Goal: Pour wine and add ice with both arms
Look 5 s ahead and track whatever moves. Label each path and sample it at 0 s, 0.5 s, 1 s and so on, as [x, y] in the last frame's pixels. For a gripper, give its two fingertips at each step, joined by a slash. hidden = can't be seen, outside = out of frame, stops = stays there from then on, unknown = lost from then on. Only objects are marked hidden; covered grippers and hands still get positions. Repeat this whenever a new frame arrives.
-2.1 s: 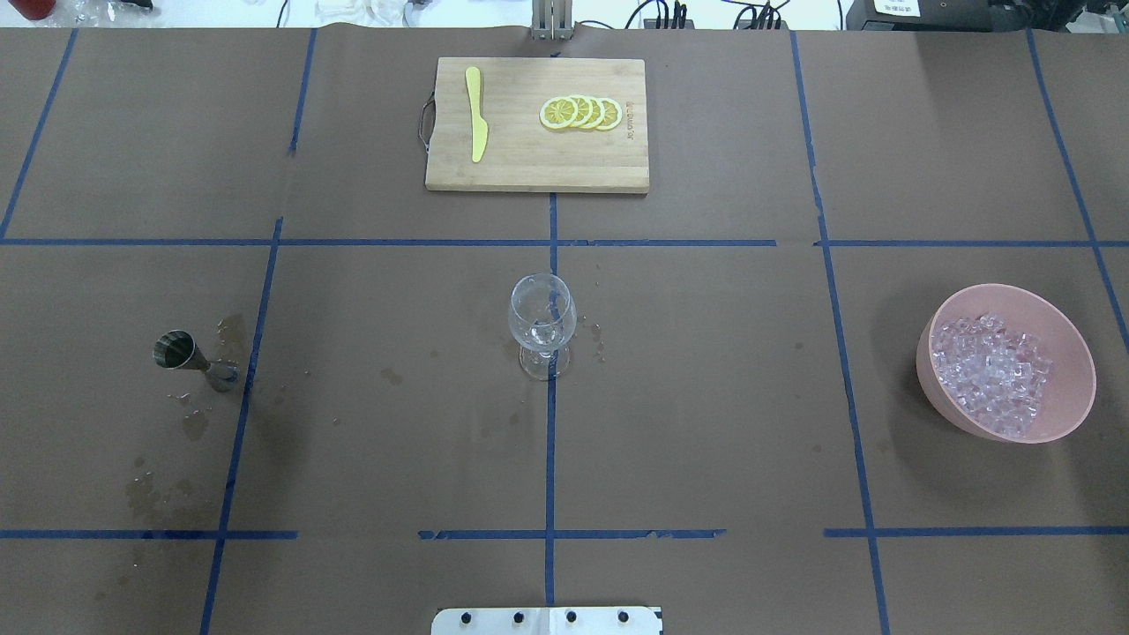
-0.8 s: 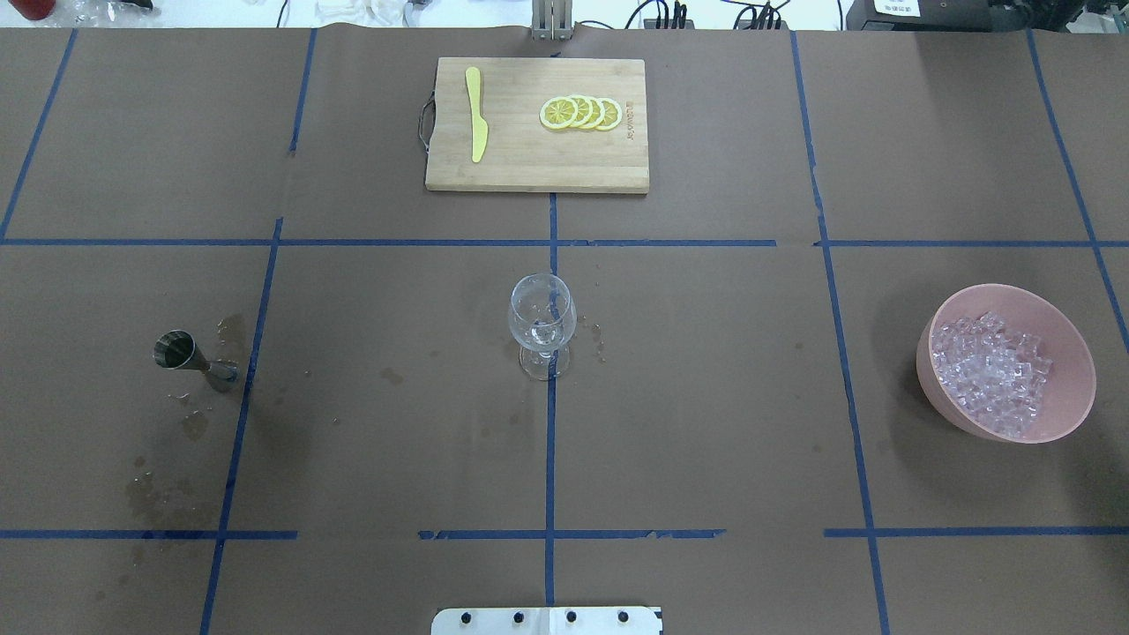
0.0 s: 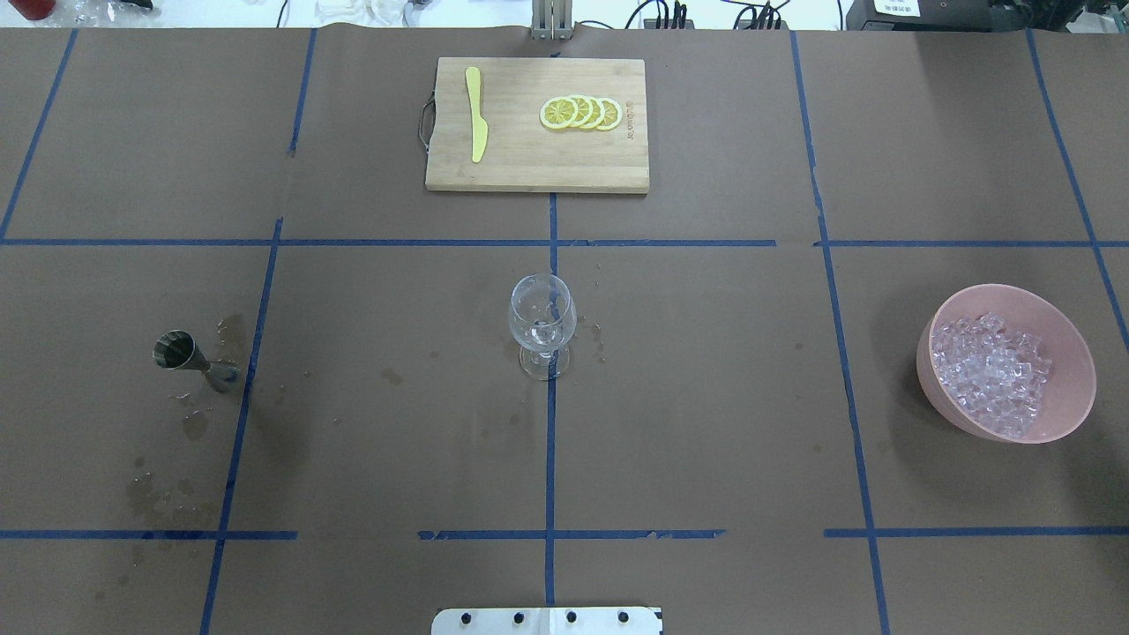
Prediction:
steel jigger: [196, 362] [196, 362] [196, 362] [196, 362] [196, 362] [196, 362] [196, 362] [195, 361] [191, 357] [185, 349] [190, 338]
robot's left gripper: outside [11, 134]/[82, 159] [107, 225]/[179, 241] [131, 294]/[206, 305] [138, 329]/[211, 337] [164, 347]/[230, 355] [186, 351]/[223, 355] [186, 353]/[219, 357] [195, 353]/[212, 355] [191, 348]/[208, 350] [198, 335]/[214, 339]

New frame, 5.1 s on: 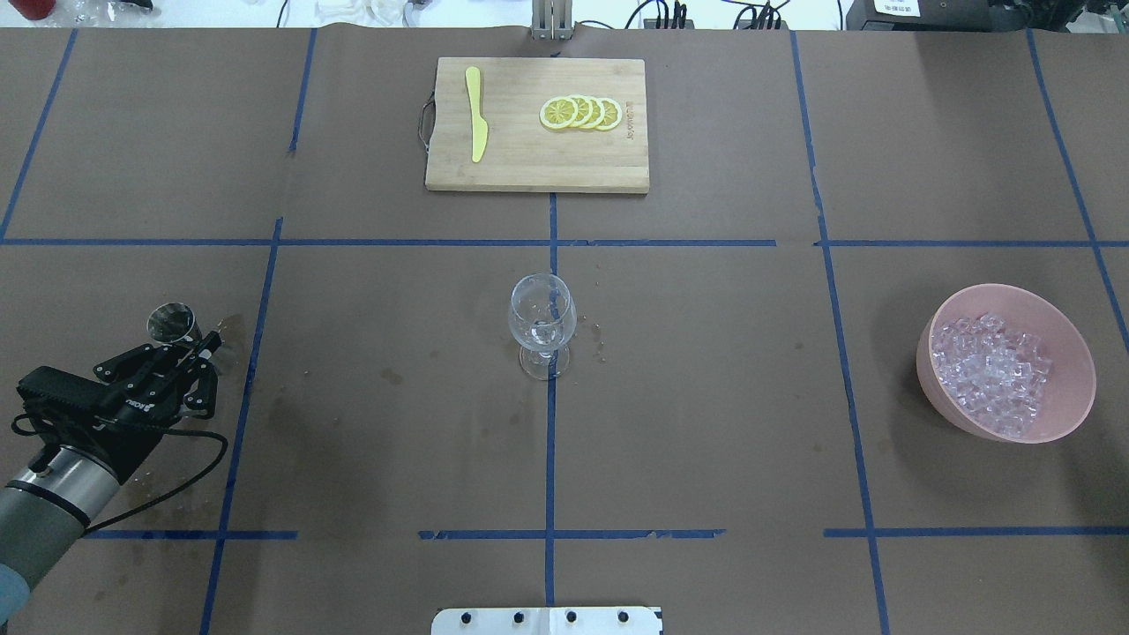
steel jigger: [191, 337] [202, 301] [297, 269] [405, 237] [465, 233] [476, 243] [476, 255] [475, 259] [472, 254] [468, 245] [464, 239]
robot's left gripper: [200, 332]/[215, 337] [217, 294]/[232, 303] [289, 257]/[305, 267] [397, 234]/[412, 245] [456, 230]/[470, 242] [469, 235]/[482, 248] [467, 239]/[477, 254] [470, 241]/[478, 255] [467, 233]/[473, 248] [466, 222]/[470, 236] [465, 212]/[466, 226]

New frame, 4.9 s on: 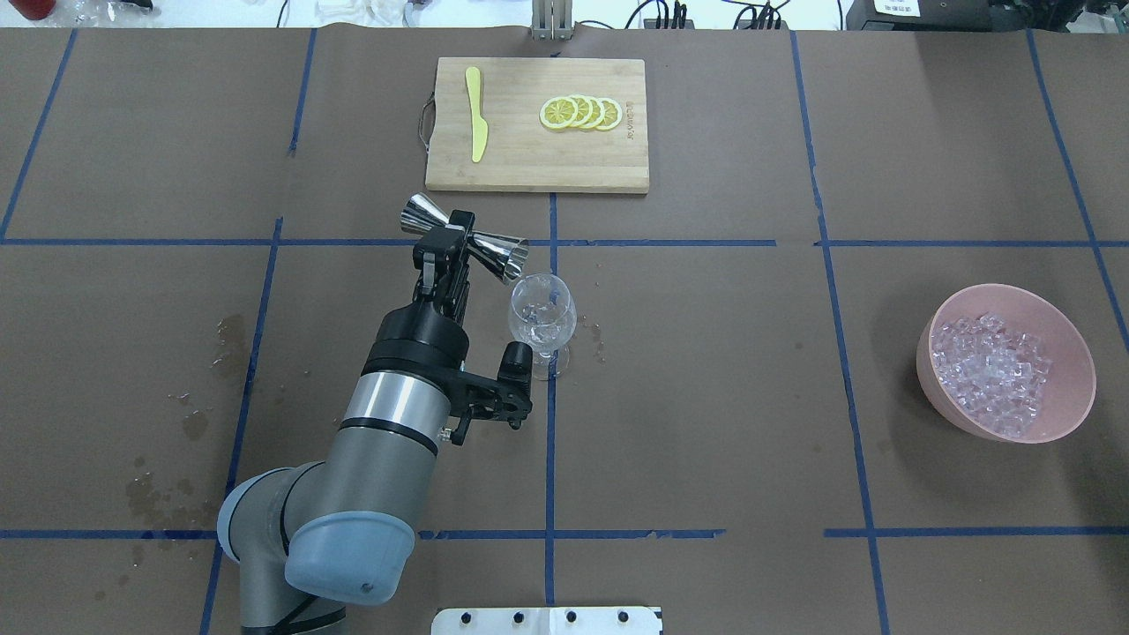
steel jigger: [464, 238] [467, 241] [467, 246] [460, 253] [442, 260] [303, 276] [194, 284] [193, 290] [195, 305] [193, 305] [197, 314]
robot's left gripper: [465, 214]/[466, 228] [468, 209]/[467, 223] [466, 217]/[470, 231] [454, 221]/[464, 235] [429, 240]/[443, 255] [318, 261]/[335, 274] [215, 272]/[231, 284] [211, 286]/[227, 294] [203, 303]/[218, 308] [198, 297]/[214, 301] [207, 311]/[222, 316]

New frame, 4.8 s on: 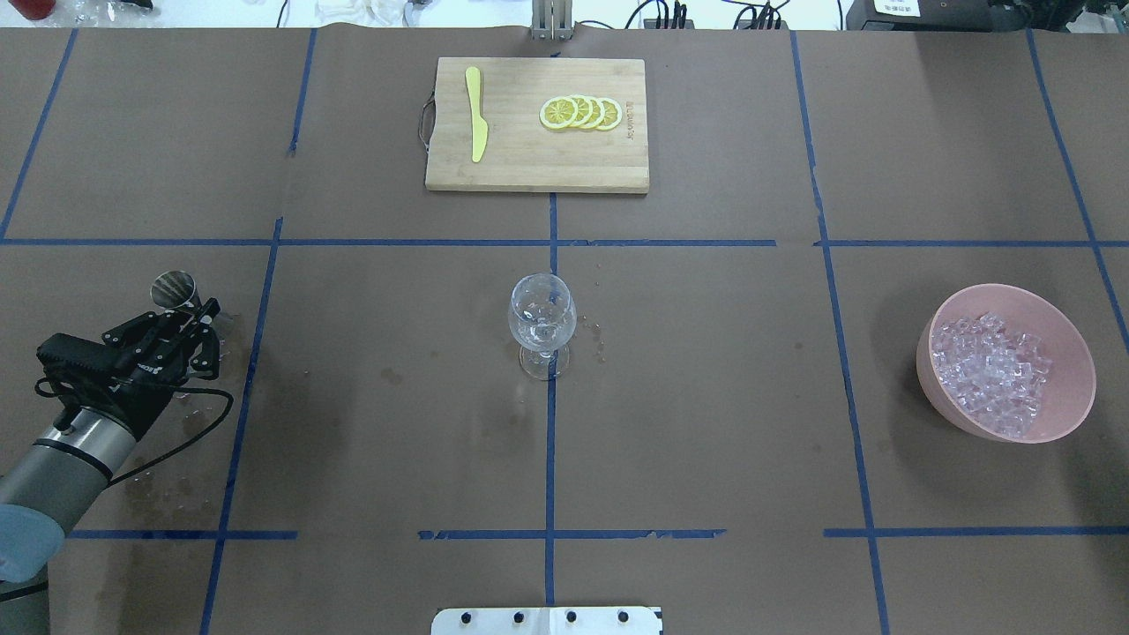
steel jigger: [192, 305] [202, 325] [212, 344] [210, 348] [208, 357] stops
robot's left gripper: [200, 301]/[216, 306] [215, 323]/[230, 328] [220, 337]/[235, 341] [213, 339]/[228, 343] [214, 349]/[236, 356] [193, 346]/[244, 361] [146, 321]/[216, 333] [118, 296]/[192, 310] [126, 217]/[197, 250] [34, 101]/[106, 149] outside

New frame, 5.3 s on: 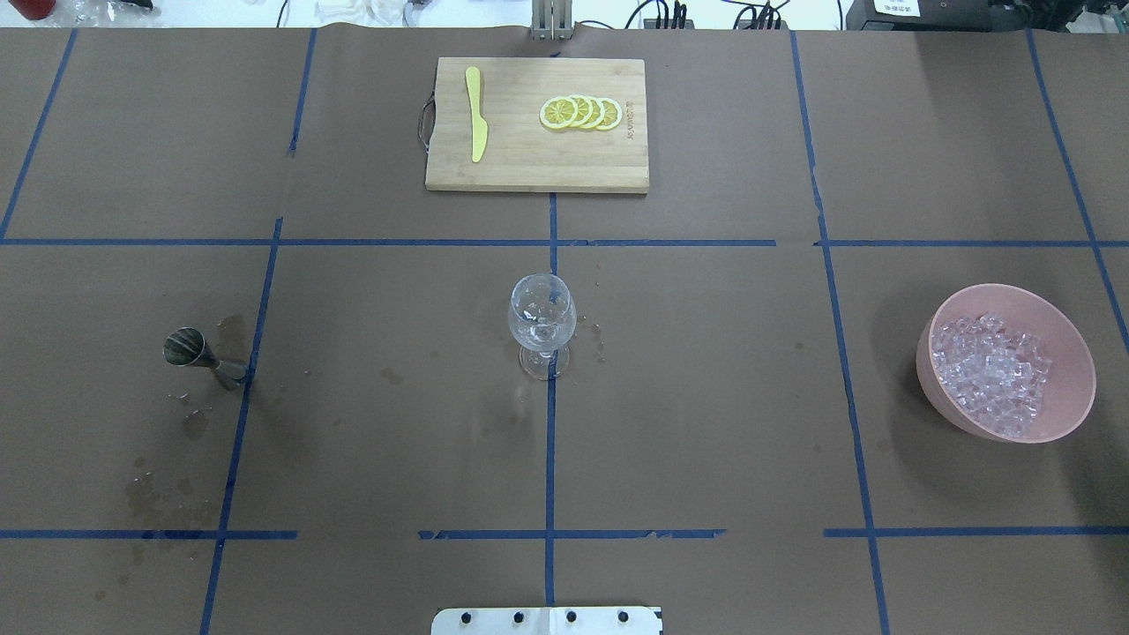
clear ice cube: [988, 372] [988, 372] [988, 372] [988, 372] [988, 372] [988, 372] [982, 368] [967, 356] [952, 344] [886, 326] [715, 303]
robot's right gripper: outside outside outside [1073, 273]/outside [1006, 336]/[1068, 331] [981, 361]/[1036, 356] [970, 374]/[1019, 369] [980, 372]/[995, 370] [944, 350]/[960, 347] [832, 297]/[849, 294] [691, 303]/[710, 301]

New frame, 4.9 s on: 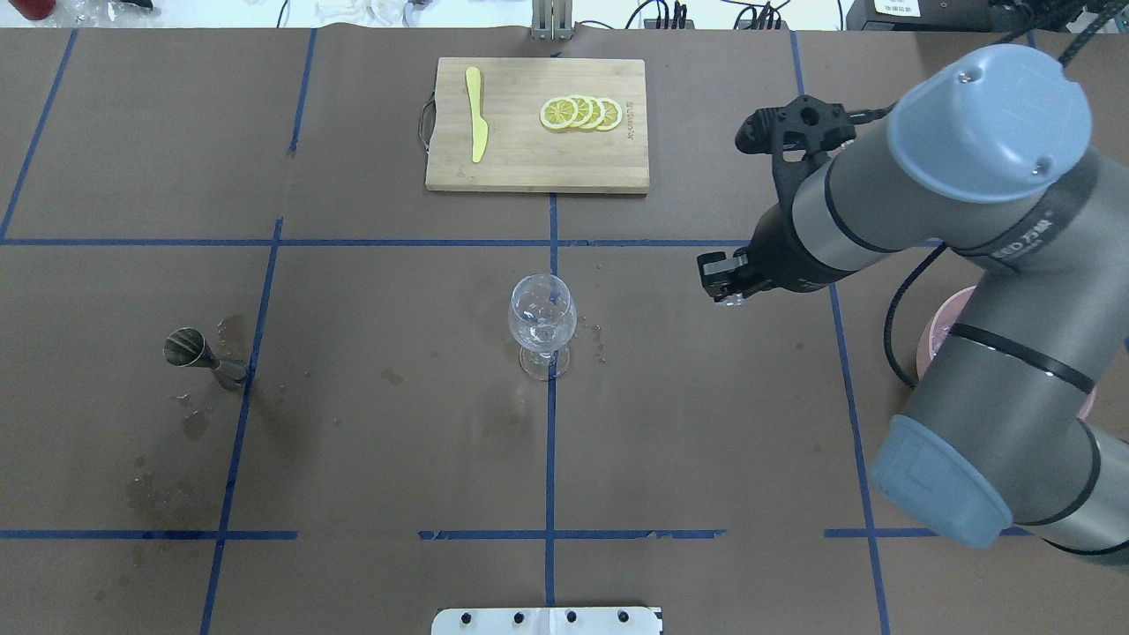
clear ice cube: [730, 300] [628, 309] [570, 311] [545, 312] [542, 318] stops
robot's right gripper: [713, 299]/[731, 296] [607, 311]/[626, 309] [550, 311]/[570, 309] [536, 310]/[556, 307] [528, 310]/[549, 307] [504, 314]/[577, 303] [571, 270]/[653, 260] [824, 213]/[895, 189] [1123, 242]/outside outside outside

